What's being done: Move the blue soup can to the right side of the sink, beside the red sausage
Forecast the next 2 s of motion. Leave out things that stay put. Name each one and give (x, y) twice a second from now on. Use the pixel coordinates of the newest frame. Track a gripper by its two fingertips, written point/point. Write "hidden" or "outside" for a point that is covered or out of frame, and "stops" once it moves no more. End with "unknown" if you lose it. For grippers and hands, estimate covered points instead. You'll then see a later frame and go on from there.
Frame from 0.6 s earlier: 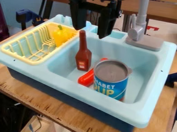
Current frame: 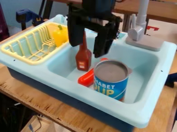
blue alphabet soup can: (111, 82) (111, 81) (116, 79) (126, 73) (136, 66)
black robot gripper: (76, 45)/(99, 56) (80, 75)/(103, 90) (94, 89)/(117, 105) (106, 81)/(128, 96) (114, 74)/(136, 87)

